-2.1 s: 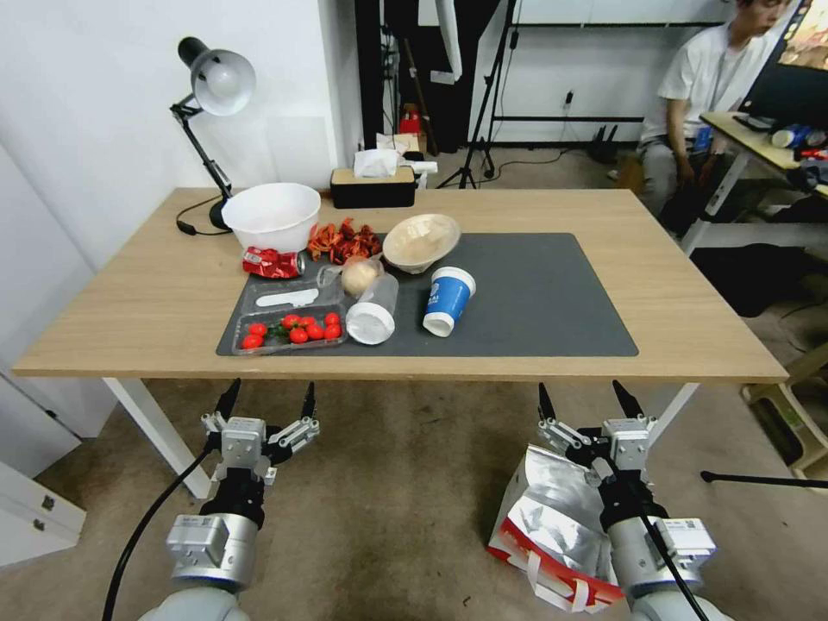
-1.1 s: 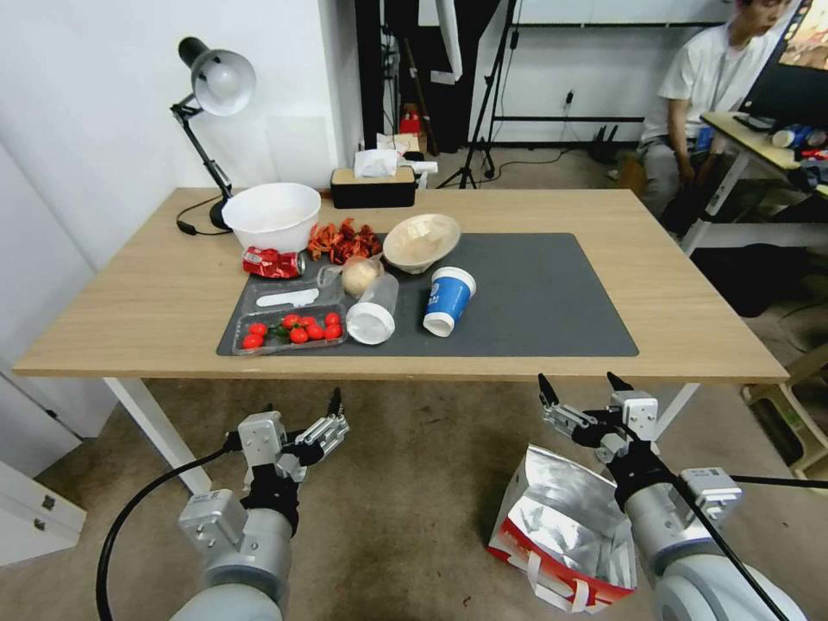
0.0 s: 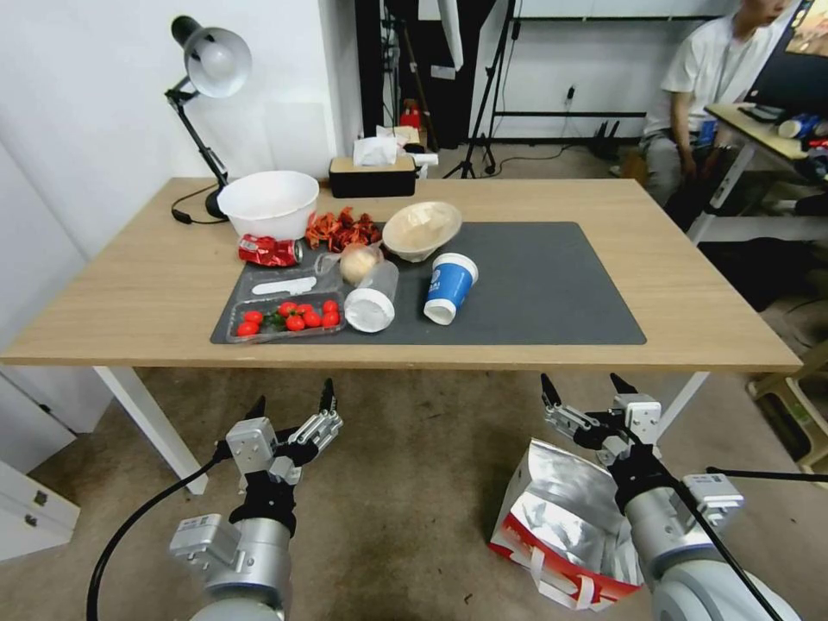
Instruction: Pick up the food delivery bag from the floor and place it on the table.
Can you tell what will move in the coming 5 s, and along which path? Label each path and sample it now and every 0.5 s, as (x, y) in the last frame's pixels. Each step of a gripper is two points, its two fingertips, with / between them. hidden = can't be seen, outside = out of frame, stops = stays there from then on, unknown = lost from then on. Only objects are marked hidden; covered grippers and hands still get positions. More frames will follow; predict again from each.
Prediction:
red and white food delivery bag: (568, 524) (570, 522) (572, 520) (575, 517) (579, 513) (583, 510) (586, 508) (590, 505) (594, 501) (598, 498) (602, 493)

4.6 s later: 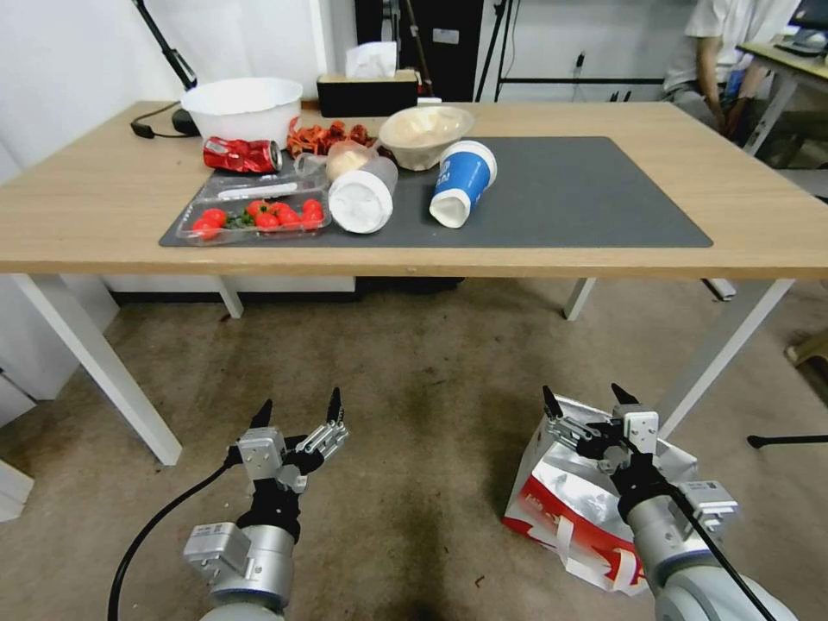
red and white food delivery bag: (599, 497) (603, 493) (606, 488) (611, 485) (617, 480) (622, 475) stops
robot's right gripper: (613, 386)/(546, 388) (613, 387)/(547, 389) (612, 388)/(546, 390) (613, 391)/(547, 393) (612, 393)/(546, 395) (613, 393)/(547, 395) (613, 394)/(547, 397) (611, 391)/(545, 394) (616, 366)/(557, 381) (683, 352)/(633, 382) (709, 375)/(670, 411)

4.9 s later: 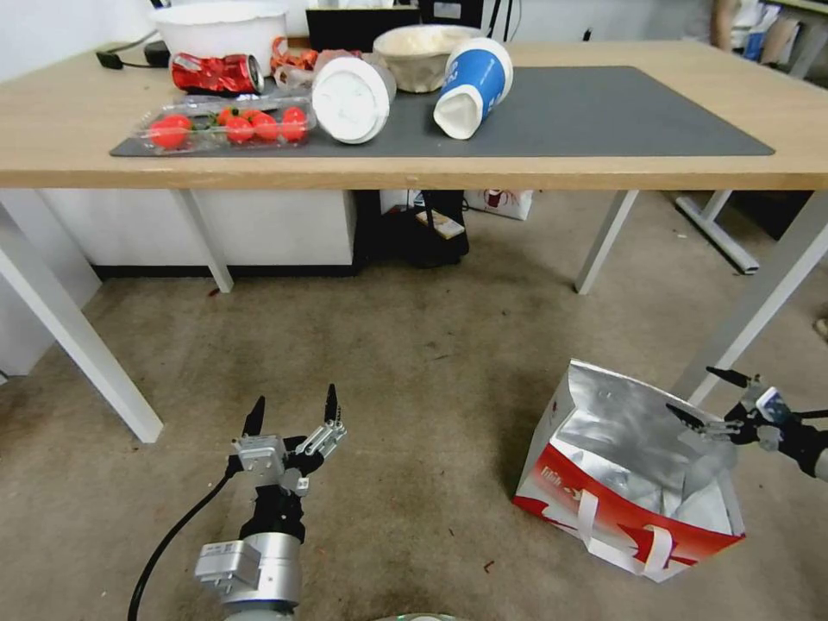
red and white food delivery bag: (627, 471) (627, 471) (627, 471) (630, 474) (633, 476) (630, 470) (616, 485) (593, 500) (553, 488) (514, 478) (497, 486)
robot's left gripper: (265, 398)/(332, 385) (284, 399)/(348, 391) (291, 400)/(355, 392) (289, 399)/(352, 392) (288, 397)/(351, 390) (281, 399)/(345, 390) (271, 396)/(336, 387) (264, 394)/(329, 383) (259, 394)/(324, 383) (249, 393)/(315, 381) (245, 392)/(312, 380)
robot's right gripper: (708, 368)/(668, 403) (719, 396)/(682, 432) (719, 407)/(682, 442) (720, 418)/(684, 451) (711, 424)/(690, 443) (700, 434)/(699, 435) (671, 422)/(671, 422) (634, 407)/(634, 407) (608, 395)/(608, 395) (585, 379)/(585, 379) (560, 376)/(560, 376)

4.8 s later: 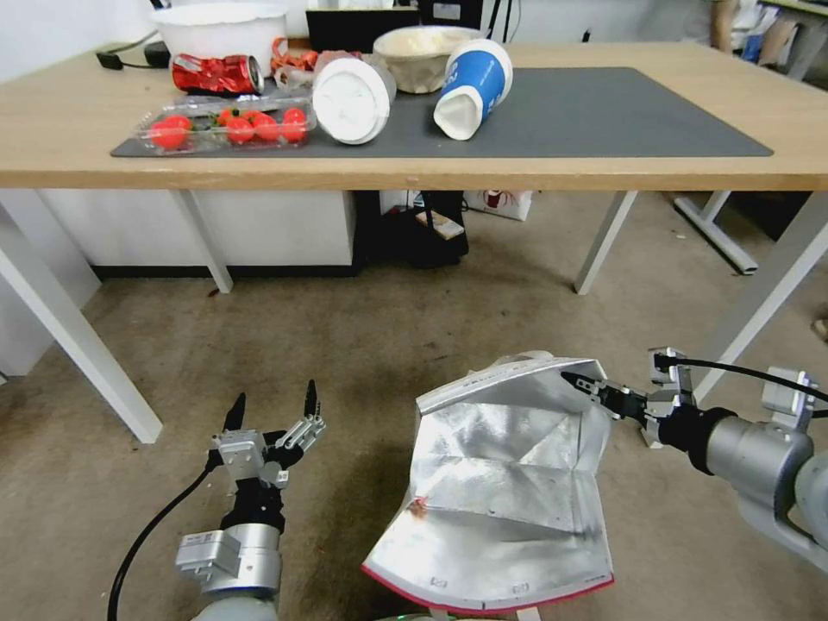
red and white food delivery bag: (498, 484) (494, 490) (491, 497) (488, 503) (487, 506) stops
robot's left gripper: (247, 394)/(313, 381) (241, 391)/(309, 378) (240, 388)/(308, 375) (239, 385)/(307, 371) (238, 385)/(306, 369) (234, 385)/(302, 369) stops
robot's right gripper: (567, 376)/(566, 376) (557, 374)/(557, 374) (556, 380)/(556, 380) (552, 385)/(552, 385) (549, 387)/(549, 387) stops

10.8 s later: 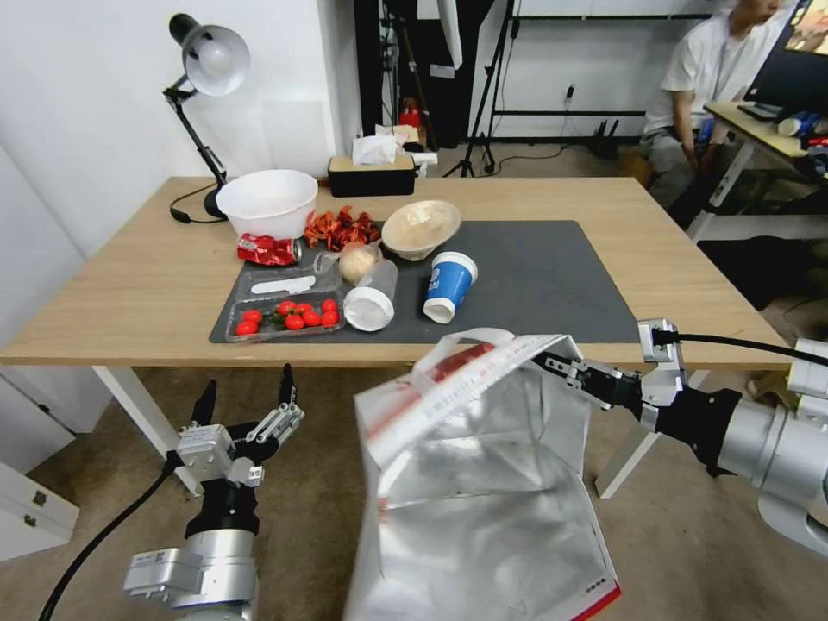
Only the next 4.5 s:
red and white food delivery bag: (480, 485) (474, 442) (490, 352) (550, 263) (611, 240) (629, 231) (616, 234) (603, 237) (591, 222) (589, 220)
robot's left gripper: (218, 381)/(289, 365) (212, 378)/(284, 362) (213, 379)/(285, 363) (234, 379)/(304, 369) (238, 385)/(307, 375) (236, 387)/(305, 377) (230, 388)/(300, 378) (232, 389)/(302, 379) stops
robot's right gripper: (531, 355)/(531, 355) (519, 319)/(519, 319) (574, 205)/(573, 205) (662, 151)/(662, 151) (723, 135)/(723, 135) (762, 139)/(762, 138) (735, 142)/(735, 142) (708, 176)/(708, 176) (695, 209)/(695, 209) (684, 214)/(684, 214)

